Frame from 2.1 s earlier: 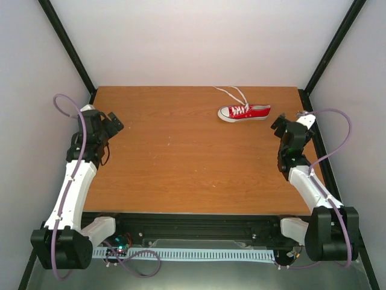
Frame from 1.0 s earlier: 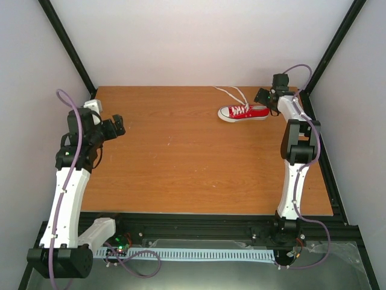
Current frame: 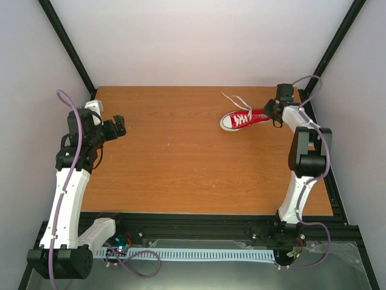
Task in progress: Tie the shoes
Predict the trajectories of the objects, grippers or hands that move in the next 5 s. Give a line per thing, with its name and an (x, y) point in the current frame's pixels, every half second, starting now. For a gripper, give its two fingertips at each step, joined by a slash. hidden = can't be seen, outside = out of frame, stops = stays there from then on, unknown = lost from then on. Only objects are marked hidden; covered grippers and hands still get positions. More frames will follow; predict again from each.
red sneaker with white laces: (244, 119) (224, 118) (190, 158) (198, 180) (198, 173) stops
robot's left gripper: (98, 125)/(122, 118) (98, 125)/(122, 119) (97, 126)/(121, 119) (107, 126)/(129, 121) (112, 126)/(134, 122) (142, 157)/(160, 154) (140, 163)/(159, 157) (140, 164)/(159, 159) (141, 167)/(160, 162) stops
robot's right gripper: (270, 112)/(271, 113) (250, 89)/(251, 89) (194, 125)/(195, 124) (202, 153)/(203, 152) (197, 147)/(206, 140) (191, 143)/(208, 134) (179, 192)/(187, 185) (175, 188)/(181, 182) (175, 188)/(180, 184) (174, 189)/(179, 184) (177, 190)/(179, 187)

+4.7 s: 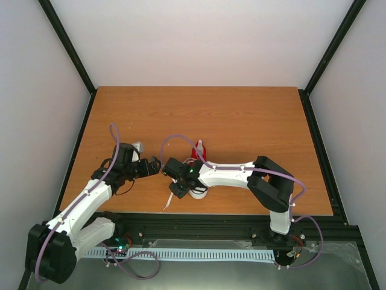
robot's left gripper: (143, 168)/(162, 164) (145, 169)/(162, 165) (162, 179)/(175, 178) (168, 183)/(178, 184) (172, 176)/(172, 176) (183, 154)/(183, 154) (188, 152)/(188, 152) (189, 150)/(191, 150) (181, 139)/(198, 147) (198, 147)/(209, 157) (201, 150)/(209, 157)
robot's right gripper: (176, 189)/(180, 186) (176, 188)/(176, 188) (209, 160)/(209, 160) (232, 170)/(232, 170) (241, 172)/(241, 172) (214, 159)/(228, 156) (185, 169)/(191, 164) (185, 165)/(186, 165) (208, 144)/(208, 144) (216, 142)/(216, 142) (216, 137)/(217, 137)

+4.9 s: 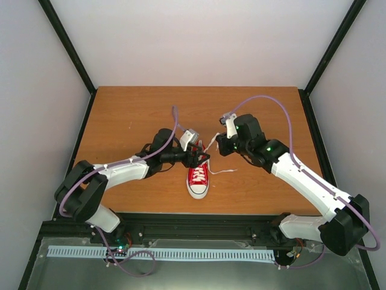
robot's left gripper: (201, 149)/(209, 156) (206, 152)/(208, 154) (201, 155)/(201, 155) (199, 155)/(199, 155) (199, 155)/(199, 156) (199, 157)/(200, 157) (201, 158)/(202, 159) (205, 154)/(208, 157) (206, 150)/(210, 154) (207, 149)/(209, 151) (208, 152)/(208, 153)
robot's right gripper: (217, 138)/(217, 138) (214, 137)/(214, 137) (206, 133)/(221, 131) (223, 164)/(241, 166) (215, 171)/(232, 176) (217, 166)/(233, 169) (230, 161)/(230, 161) (221, 129)/(221, 129) (214, 125)/(214, 125) (212, 125)/(212, 125) (211, 124)/(211, 124)

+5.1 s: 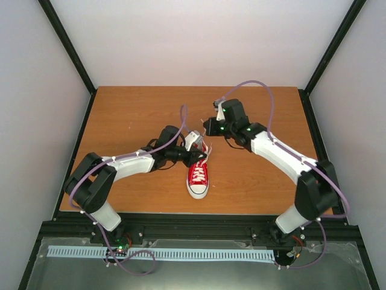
robot's right gripper: (204, 125)/(204, 125) (199, 128)/(214, 127) (201, 150)/(207, 141) (194, 155)/(197, 148) (193, 160)/(195, 155) (193, 163)/(195, 157) (194, 165)/(196, 161) (196, 163)/(196, 162) (200, 162)/(201, 160) (199, 159)/(205, 150) (192, 160)/(194, 151)

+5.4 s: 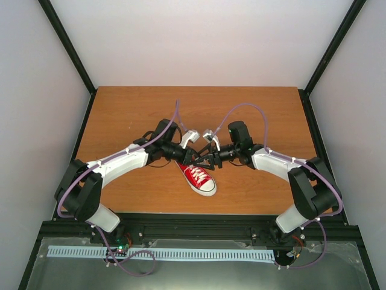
robot's left gripper: (202, 159)/(202, 160) (201, 159)/(201, 159) (200, 160)/(200, 160) (198, 157)/(198, 158) (198, 157)/(199, 157) (198, 156)/(199, 156) (192, 154)/(197, 155) (176, 157)/(183, 160) (192, 160)/(197, 165) (194, 160)/(199, 165) (196, 159)/(199, 163)

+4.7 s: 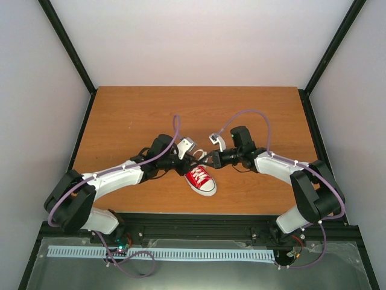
robot's left gripper: (195, 159)/(199, 163) (195, 159)/(199, 163) (195, 161)/(199, 166) (196, 162)/(200, 165) (196, 160)/(197, 161) (181, 154)/(182, 155) (174, 168)/(174, 168) (182, 161)/(182, 161) (180, 155)/(180, 155) (148, 154)/(148, 154) (142, 170)/(143, 170)
robot's right gripper: (200, 162)/(200, 162) (200, 162)/(200, 162) (200, 161)/(200, 161) (200, 161)/(200, 161) (200, 161)/(200, 161) (197, 161)/(201, 159) (200, 168)/(209, 164) (201, 169)/(206, 167) (206, 165)/(207, 164) (237, 160)/(237, 160) (247, 166)/(247, 166)

